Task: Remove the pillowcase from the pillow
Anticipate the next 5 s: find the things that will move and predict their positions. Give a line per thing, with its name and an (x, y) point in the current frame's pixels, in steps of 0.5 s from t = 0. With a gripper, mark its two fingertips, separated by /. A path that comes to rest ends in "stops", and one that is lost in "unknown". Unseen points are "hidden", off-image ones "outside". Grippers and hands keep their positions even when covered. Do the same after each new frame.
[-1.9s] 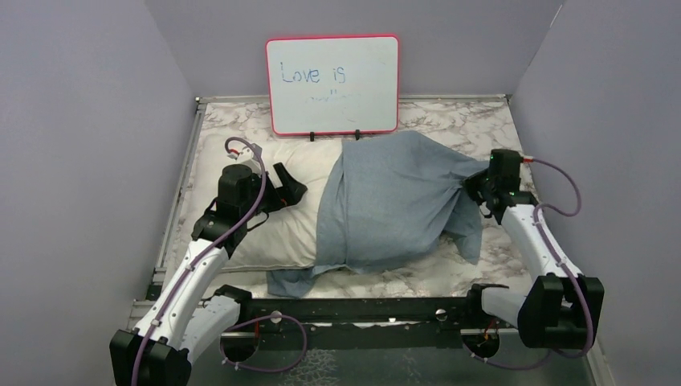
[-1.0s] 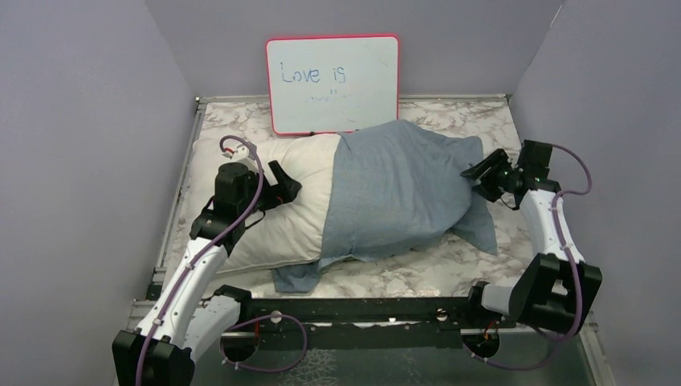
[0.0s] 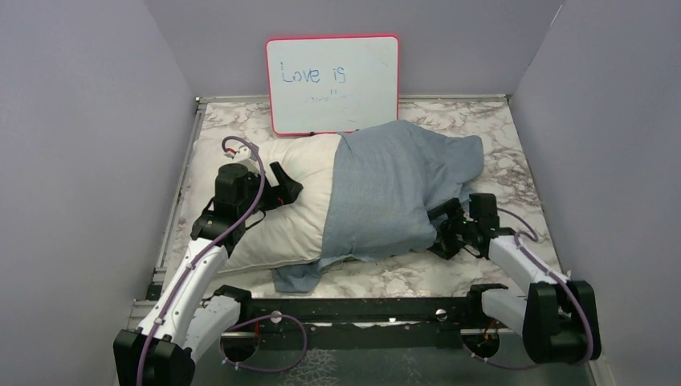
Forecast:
white pillow: (329, 199) (326, 196) (319, 189) (324, 188) (328, 190) (328, 195) (324, 193) (319, 191) (299, 205) (303, 210) (310, 216)
blue-grey pillowcase: (394, 195) (390, 190) (390, 179) (399, 176) (406, 177) (410, 182) (406, 182) (402, 181) (397, 188) (406, 197) (415, 205)
robot's left gripper: (275, 192)/(300, 186) (275, 192)/(300, 186) (277, 191)/(300, 185) (279, 190)/(301, 183) (286, 187)/(312, 190) (315, 195)/(337, 220) (327, 202)/(335, 213) (308, 195)/(308, 195) (278, 196)/(278, 196) (298, 209)/(298, 209) (311, 216)/(325, 236)
robot's right gripper: (416, 218)/(425, 245) (432, 207)/(432, 207) (467, 180)/(467, 180) (494, 166)/(494, 166) (485, 170)/(485, 170) (476, 171)/(476, 171) (474, 170)/(474, 170) (485, 168)/(485, 168) (483, 171)/(483, 171) (458, 174)/(474, 188) (446, 173)/(460, 186)

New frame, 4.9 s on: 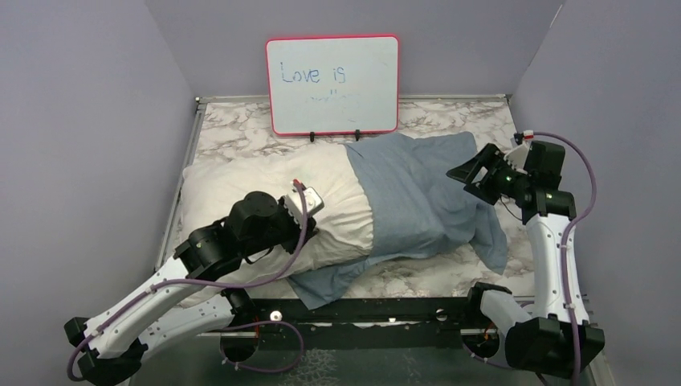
white pillow: (310, 215) (310, 216) (311, 218) (313, 221) (313, 222) (313, 223) (313, 224) (313, 224) (313, 224) (324, 221) (338, 218)
blue-grey pillowcase: (415, 205) (414, 209) (417, 210) (422, 211) (424, 215) (425, 215) (425, 215) (426, 215) (426, 215) (429, 219) (434, 223)
robot's left gripper: (311, 220)/(318, 231) (310, 177)/(339, 201) (313, 190)/(331, 198) (325, 207)/(325, 207) (325, 209)/(325, 209) (325, 211)/(325, 211) (324, 212)/(324, 212) (324, 212)/(324, 212) (324, 212)/(324, 212) (324, 212)/(324, 212) (330, 207)/(330, 207)
robot's right gripper: (449, 173)/(464, 186) (401, 184)/(415, 192) (413, 213)/(413, 213) (450, 193)/(450, 193) (420, 177)/(437, 184) (396, 160)/(403, 162) (429, 149)/(429, 149) (423, 148)/(438, 157) (403, 138)/(420, 156) (400, 165)/(402, 167) (450, 153)/(450, 153)

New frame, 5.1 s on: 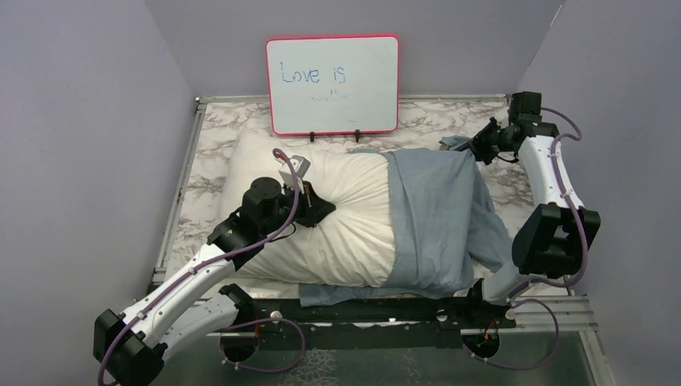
white pillow: (340, 218) (344, 218) (348, 218) (341, 219) (316, 219) (308, 216) (299, 212) (299, 210) (297, 211) (297, 208) (290, 204)
blue-grey pillowcase: (435, 224) (439, 224) (443, 224) (435, 223) (422, 221) (421, 221) (421, 221) (421, 221) (422, 219) (423, 212) (429, 205)
robot's left gripper: (331, 206)/(331, 206) (324, 172)/(350, 187) (367, 165)/(375, 183) (349, 177)/(349, 177) (301, 178)/(301, 178) (297, 169)/(297, 169) (299, 153)/(299, 153) (295, 137)/(319, 146) (334, 217)/(351, 236) (330, 217)/(345, 231) (331, 210)/(331, 210)
robot's right gripper: (458, 152)/(458, 152) (462, 147)/(462, 147) (460, 146)/(460, 146) (463, 145)/(463, 145) (479, 133)/(479, 133) (467, 156)/(468, 157) (439, 188)/(454, 202) (426, 234)/(439, 249) (424, 251)/(425, 252) (442, 222)/(442, 222) (474, 196)/(474, 196)

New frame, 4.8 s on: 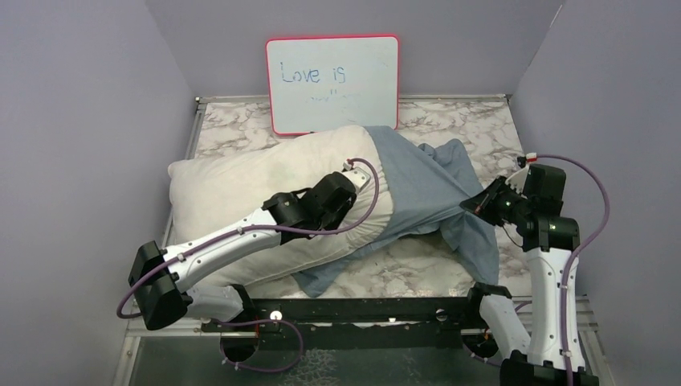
white pillow: (295, 204) (282, 204) (273, 206) (270, 208) (270, 208) (269, 209) (275, 221) (276, 222) (268, 217) (263, 213) (260, 213)
blue-grey pillowcase: (428, 204) (432, 206) (434, 213) (433, 221) (433, 222) (434, 222) (439, 224) (439, 225) (438, 217) stops
robot's left gripper: (335, 215)/(335, 215) (315, 204)/(315, 204) (301, 201)/(301, 201) (301, 204)/(301, 204) (300, 207)/(300, 207) (300, 207)/(300, 207) (313, 181)/(343, 200) (362, 178)/(378, 195) (348, 168)/(348, 168) (319, 149)/(319, 149) (315, 148)/(315, 148)
robot's right gripper: (465, 203)/(465, 203) (492, 180)/(492, 180) (490, 174)/(507, 184) (431, 181)/(451, 190) (425, 184)/(425, 184) (403, 164)/(426, 165) (403, 189)/(403, 189) (409, 189)/(409, 189) (457, 166)/(457, 166) (434, 174)/(434, 174) (379, 224)/(399, 223)

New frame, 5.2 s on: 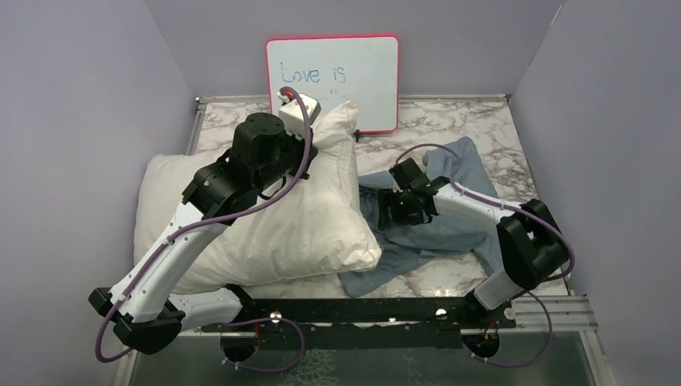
white pillow: (259, 213) (257, 214) (263, 217) (282, 216) (315, 205) (320, 205) stops
blue-grey pillowcase: (435, 219) (433, 219) (474, 188) (480, 194) (481, 200) stops
robot's left gripper: (314, 149)/(314, 149) (312, 151)/(312, 151) (329, 162)/(329, 162) (369, 171)/(369, 171) (380, 147)/(396, 156) (314, 140)/(346, 156) (267, 172)/(302, 180) (250, 177)/(287, 183) (248, 179)/(285, 184) (250, 187)/(286, 192) (286, 200)/(317, 209)
robot's right gripper: (380, 227)/(401, 225) (409, 217)/(409, 217) (489, 128)/(489, 128) (501, 148)/(501, 148) (483, 156)/(508, 167) (428, 170)/(450, 179) (438, 179)/(468, 187) (438, 155)/(464, 163) (443, 185)/(472, 198) (439, 152)/(464, 160) (393, 202)/(414, 208)

